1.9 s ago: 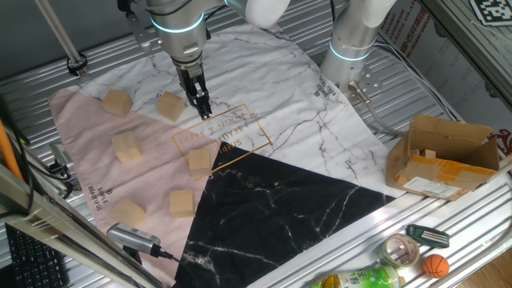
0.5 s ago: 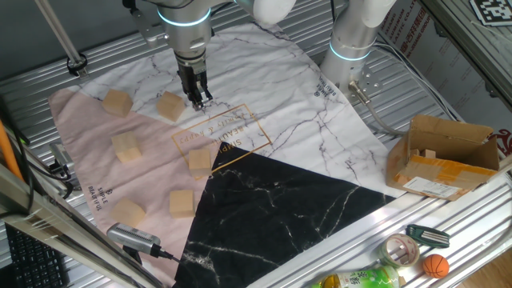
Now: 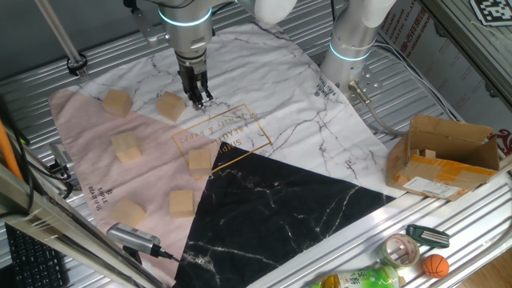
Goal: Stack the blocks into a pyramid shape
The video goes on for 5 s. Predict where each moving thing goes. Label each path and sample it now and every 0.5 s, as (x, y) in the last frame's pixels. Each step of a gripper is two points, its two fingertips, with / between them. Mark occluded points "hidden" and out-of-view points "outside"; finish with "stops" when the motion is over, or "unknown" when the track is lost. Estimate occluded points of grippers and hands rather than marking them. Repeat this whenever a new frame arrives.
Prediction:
gripper: (197, 107)/(197, 107) (197, 107)/(197, 107) (197, 107)/(197, 107) (197, 107)/(197, 107) (197, 107)/(197, 107) (197, 107)/(197, 107) (197, 107)/(197, 107) (175, 107)/(175, 107) (154, 103)/(154, 103) (141, 97)/(141, 97) (134, 96)/(134, 96)

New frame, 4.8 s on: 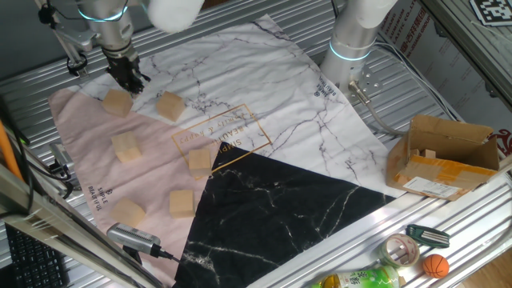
gripper: (136, 97)/(136, 97) (131, 95)/(131, 95) (124, 100)/(124, 100) (125, 99)/(125, 99) (125, 99)/(125, 99) (125, 100)/(125, 100) (125, 99)/(125, 99) (125, 100)/(125, 100) (125, 100)/(125, 100) (123, 100)/(123, 100) (118, 100)/(118, 100)

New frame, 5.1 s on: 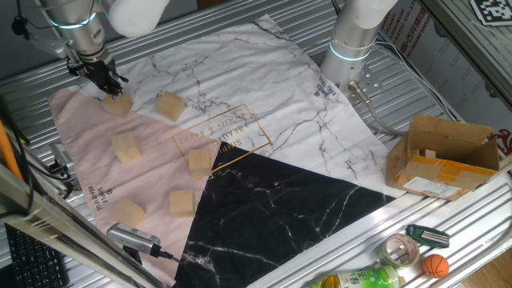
gripper: (118, 100)/(118, 100) (118, 97)/(118, 97) (114, 98)/(114, 98) (114, 97)/(114, 97) (115, 98)/(112, 97) (120, 99)/(107, 96) (124, 101)/(99, 93) (125, 101)/(97, 92) (125, 103)/(98, 94) (127, 105)/(100, 96) (129, 108)/(103, 98)

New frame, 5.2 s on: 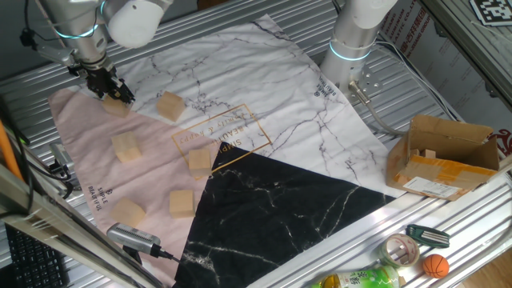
wooden cube block: (118, 103) (116, 103) (116, 103) (114, 103) (114, 102) (113, 104) (111, 110) (111, 115) (113, 121) (113, 124) (114, 126)
gripper: (130, 108)/(104, 98) (127, 110)/(106, 103) (126, 110)/(109, 103) (125, 110)/(109, 104) (125, 109)/(109, 104) (124, 111)/(107, 107) (124, 114)/(106, 113) (124, 118)/(105, 119) (125, 124)/(105, 126) (126, 126)/(106, 130) (127, 128)/(107, 131)

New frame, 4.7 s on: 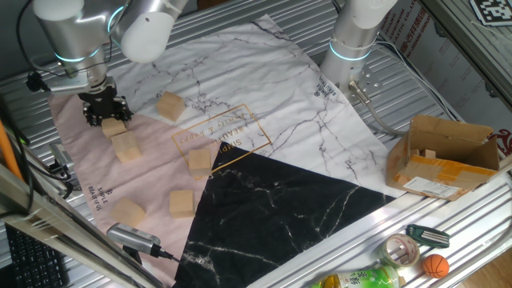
wooden cube block: (114, 125) (115, 127) (116, 128) (117, 129) (118, 130) (119, 131) stops
gripper: (126, 127)/(107, 131) (128, 129)/(109, 133) (129, 130)/(110, 134) (130, 131)/(110, 135) (131, 131)/(112, 135) (132, 131)/(113, 136) stops

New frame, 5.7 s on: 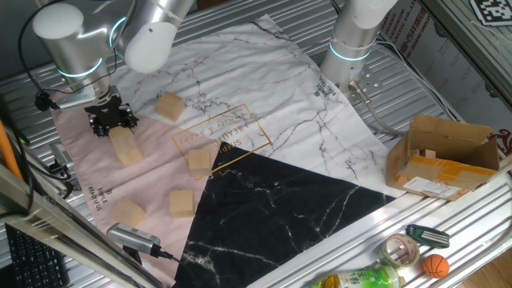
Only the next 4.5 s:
gripper: (132, 134)/(113, 140) (135, 132)/(110, 140) (135, 132)/(110, 140) (135, 132)/(110, 140) (135, 132)/(110, 140) (135, 132)/(110, 139) (137, 130)/(106, 139) (135, 129)/(104, 138) (133, 128)/(107, 135) (134, 123)/(108, 130)

